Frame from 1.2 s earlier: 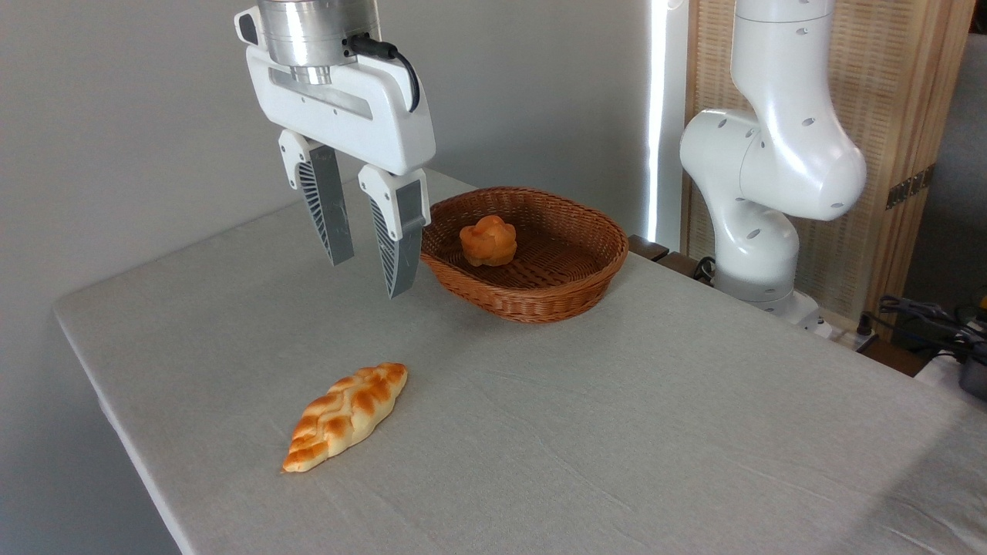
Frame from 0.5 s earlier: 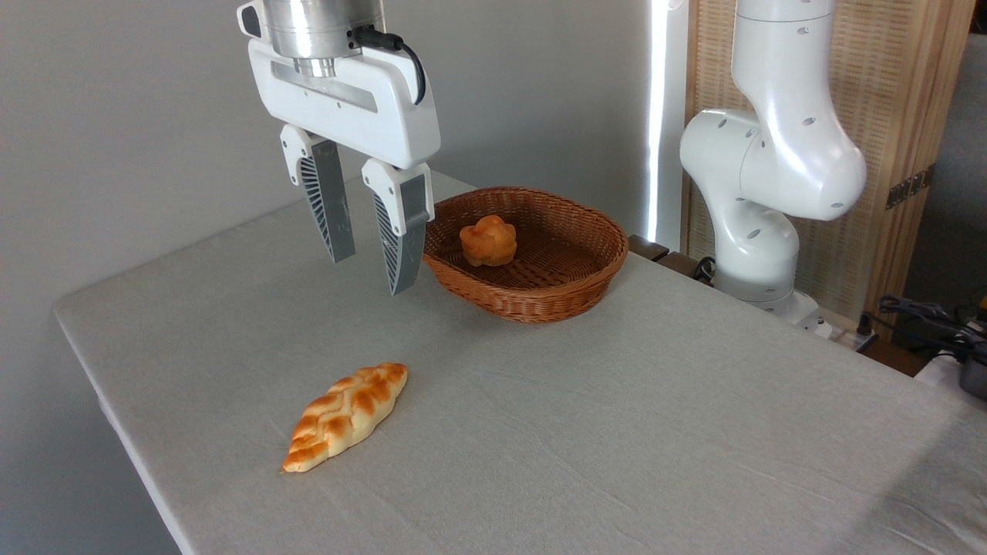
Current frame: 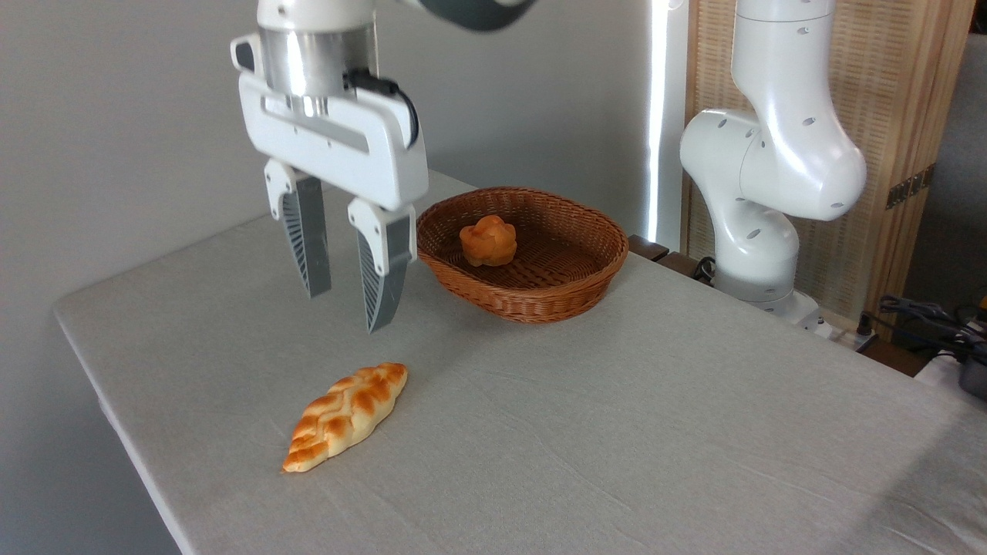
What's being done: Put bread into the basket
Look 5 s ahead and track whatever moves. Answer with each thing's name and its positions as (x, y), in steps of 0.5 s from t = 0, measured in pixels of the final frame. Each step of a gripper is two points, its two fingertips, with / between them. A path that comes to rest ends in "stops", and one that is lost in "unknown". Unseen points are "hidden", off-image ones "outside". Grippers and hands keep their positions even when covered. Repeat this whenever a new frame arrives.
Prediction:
braided bread loaf: (345, 416) (345, 416) (345, 416) (345, 416) (345, 416) (358, 377) (380, 312) (457, 265) (534, 234) (554, 247) (568, 259)
robot gripper: (319, 294)/(379, 328) (345, 349)/(406, 377) (338, 365)/(396, 392) (332, 388)/(386, 415) (334, 397)/(381, 422) (353, 360)/(389, 380) (384, 298)/(405, 309) (460, 253)/(477, 261) (532, 223)/(549, 231) (538, 228)/(561, 242) (510, 213)/(545, 234)

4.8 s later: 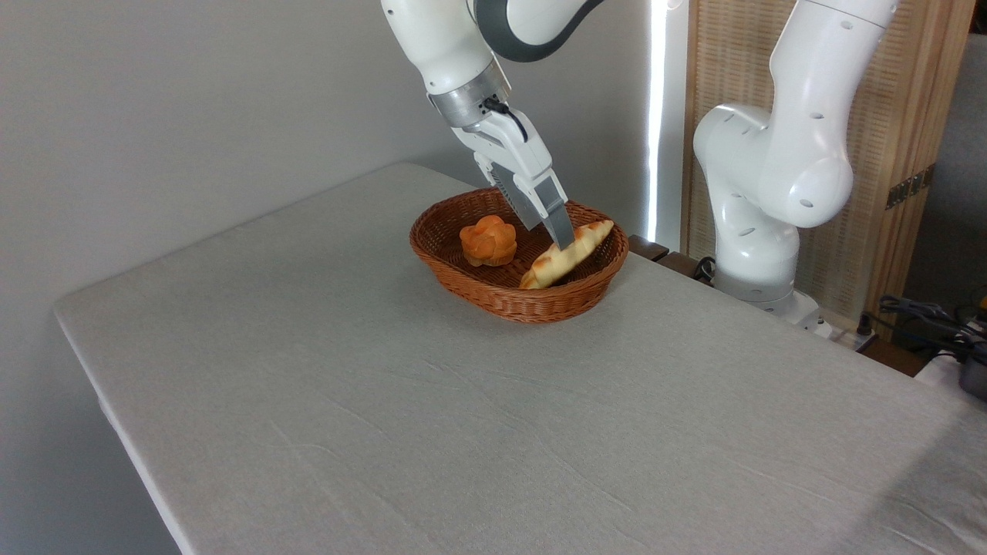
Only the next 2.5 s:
robot gripper: (535, 225)/(568, 247) (473, 194)/(512, 216) (364, 248)/(414, 277) (341, 260)/(394, 292) stops

